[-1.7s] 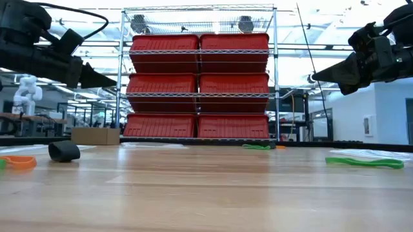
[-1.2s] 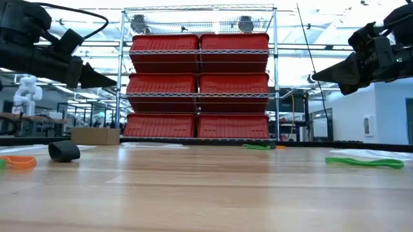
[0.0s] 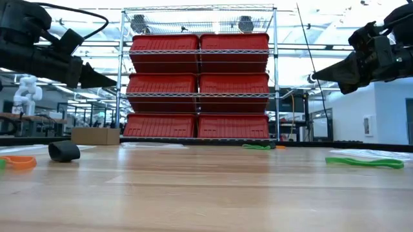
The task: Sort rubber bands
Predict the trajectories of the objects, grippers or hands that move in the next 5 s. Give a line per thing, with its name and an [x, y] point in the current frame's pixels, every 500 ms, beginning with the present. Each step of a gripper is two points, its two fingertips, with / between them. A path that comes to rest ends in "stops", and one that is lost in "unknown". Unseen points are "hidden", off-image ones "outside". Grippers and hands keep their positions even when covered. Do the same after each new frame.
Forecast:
clear plastic zip bag: [154, 146] [154, 146] [154, 146] [154, 146] [154, 146] [154, 146] [154, 146] [155, 146] [170, 136] [187, 119] [195, 106]
robot's left gripper: [115, 85]/[115, 86] [115, 85]/[115, 86] [115, 85]/[115, 86] [115, 85]/[115, 86] [115, 85]/[115, 86] [115, 84]/[115, 86] [116, 77]/[117, 79] [117, 74]/[118, 74] [117, 73]/[118, 73] [120, 56]/[120, 55] [141, 57]/[138, 52]
robot's right gripper: [312, 77]/[312, 77] [313, 49]/[313, 49] [326, 69]/[326, 69] [338, 90]/[338, 90] [249, 115]/[249, 115] [173, 125]/[176, 122] [146, 147]/[149, 141] [142, 151]/[144, 149] [155, 143]/[155, 143] [175, 78]/[175, 78] [185, 70]/[185, 70]

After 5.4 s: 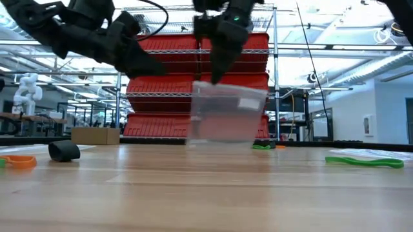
clear plastic zip bag: [225, 117] [214, 106] [206, 128] [206, 147] [206, 147] [206, 147] [205, 148] [198, 149] [192, 150] [190, 150] [188, 150]
robot's left gripper: [165, 71]/[165, 67] [185, 70]/[184, 66] [192, 67]/[191, 63] [183, 85]/[184, 82] [169, 87]/[170, 87] [164, 97]/[164, 97] [159, 101]/[160, 101] stops
robot's right gripper: [213, 82]/[213, 82] [209, 70]/[209, 70] [204, 67]/[204, 67] [217, 105]/[217, 106] [214, 128]/[212, 124] [205, 129]/[205, 129] [220, 153]/[220, 153] [205, 114]/[207, 114] [201, 127]/[206, 130] [197, 139]/[201, 143] [195, 144]/[195, 144]

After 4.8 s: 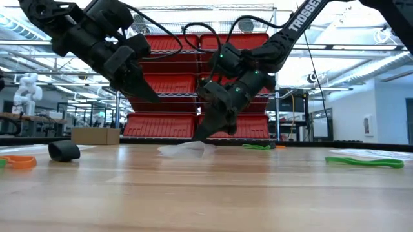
clear plastic zip bag: [187, 150] [190, 150] [196, 150] [197, 150] [196, 150] [191, 151] [181, 135] [203, 111] [213, 85] [212, 60] [211, 41]
robot's left gripper: [159, 102]/[159, 101] [158, 103]/[159, 102] [151, 114]/[151, 113] [156, 107]/[156, 106] [155, 107]/[156, 107] [156, 107]/[156, 106] [162, 96]/[163, 95] [157, 83]/[158, 82] [155, 74]/[154, 69] [160, 68]/[159, 57] [167, 55]/[166, 42]
robot's right gripper: [193, 140]/[194, 142] [208, 139]/[208, 139] [231, 124]/[231, 124] [219, 138]/[223, 142] [215, 138]/[217, 141] [210, 145]/[211, 147] [201, 115]/[201, 115] [218, 69]/[218, 69] [215, 39]/[215, 39] [221, 8]/[221, 8] [221, 2]/[221, 2]

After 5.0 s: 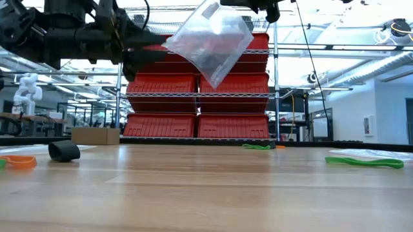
clear plastic zip bag: [211, 41] [212, 39] [213, 37] [213, 37] [212, 42] [210, 66] [188, 117] [176, 147] stops
robot's left gripper: [167, 55]/[166, 42] [167, 55]/[167, 42] [167, 52]/[166, 40] [167, 51]/[167, 43] [167, 44]/[167, 44] [167, 52]/[167, 52] [164, 74]/[164, 74] [154, 100]/[154, 100] [155, 89]/[155, 89] [143, 82]/[143, 82] [142, 83]/[142, 83]
robot's right gripper: [221, 2]/[221, 2] outside outside outside outside [226, 38]/[228, 39] [250, 47]/[253, 49] [209, 70]/[212, 74] [164, 119]/[169, 117] [140, 141]/[146, 137] [153, 154]/[156, 151]

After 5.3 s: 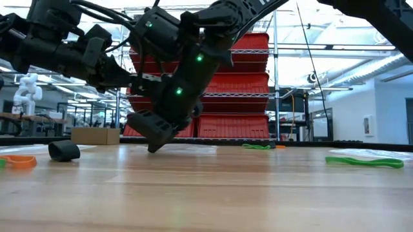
clear plastic zip bag: [173, 150] [197, 127] [194, 115] [183, 108] stops
robot's left gripper: [142, 83]/[142, 83] [145, 69]/[145, 69] [152, 59]/[149, 51] [155, 76]/[153, 72] [154, 75]/[154, 75] stops
robot's right gripper: [155, 155]/[155, 155] [182, 108]/[182, 108] [171, 72]/[171, 72] [171, 72]/[171, 72] [170, 71]/[170, 71] [168, 69]/[170, 70] [158, 62]/[162, 65] [156, 69]/[157, 70] [168, 79]/[168, 79] [174, 71]/[176, 72] [157, 59]/[162, 62]

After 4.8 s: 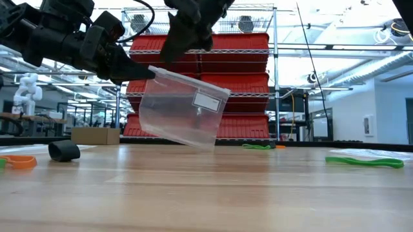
robot's right gripper: [161, 60]/[165, 62] [158, 72]/[163, 74] [161, 74]/[161, 74] [171, 81]/[171, 82] [189, 91]/[189, 91] [201, 95]/[201, 95] [213, 99]/[213, 99] [219, 100]/[219, 100] [222, 100]/[222, 100] [224, 94]/[224, 94] [248, 64]/[248, 65]

